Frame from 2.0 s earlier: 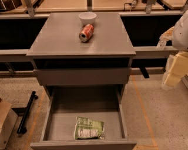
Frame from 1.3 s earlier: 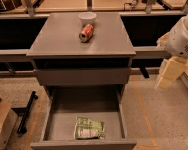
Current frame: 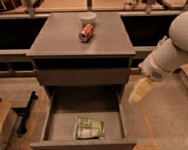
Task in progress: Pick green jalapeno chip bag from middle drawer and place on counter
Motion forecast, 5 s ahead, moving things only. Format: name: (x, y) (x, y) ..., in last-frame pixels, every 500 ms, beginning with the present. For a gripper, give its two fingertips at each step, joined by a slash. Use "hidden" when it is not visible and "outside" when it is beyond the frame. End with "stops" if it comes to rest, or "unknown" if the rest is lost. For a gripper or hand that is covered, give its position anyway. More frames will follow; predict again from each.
robot gripper with yellow fingers: (131, 103)/(130, 99) (119, 108)/(117, 105) (112, 111)/(110, 109) (103, 118)/(101, 115) (93, 124)/(92, 121) (87, 128)/(85, 125) (88, 128)/(87, 125) (86, 130)/(85, 127) (84, 132)/(83, 128) (82, 134)/(81, 130) (85, 134)/(84, 131)

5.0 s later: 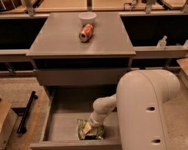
green jalapeno chip bag: (90, 130) (87, 130) (84, 122) (82, 110) (83, 94) (87, 78) (92, 66) (92, 61) (92, 44) (91, 30) (92, 28)
robot gripper with yellow fingers: (85, 134)/(84, 131) (84, 131)/(83, 129) (82, 122)/(81, 121) (80, 110)/(79, 109) (83, 95)/(83, 93) (88, 80)/(87, 78) (92, 68)/(91, 66) (92, 62)/(91, 60) (93, 45)/(91, 43) (93, 32)/(92, 30) (93, 30)/(92, 28)

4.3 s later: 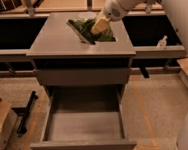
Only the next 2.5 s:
green jalapeno chip bag: (91, 30) (92, 28) (92, 26) (93, 25) (94, 27) (95, 29)
robot gripper with yellow fingers: (93, 33)/(92, 30) (93, 31)/(92, 28) (93, 28)/(92, 26) (94, 27)/(92, 25) (95, 30)/(94, 28) (95, 31)/(94, 29)

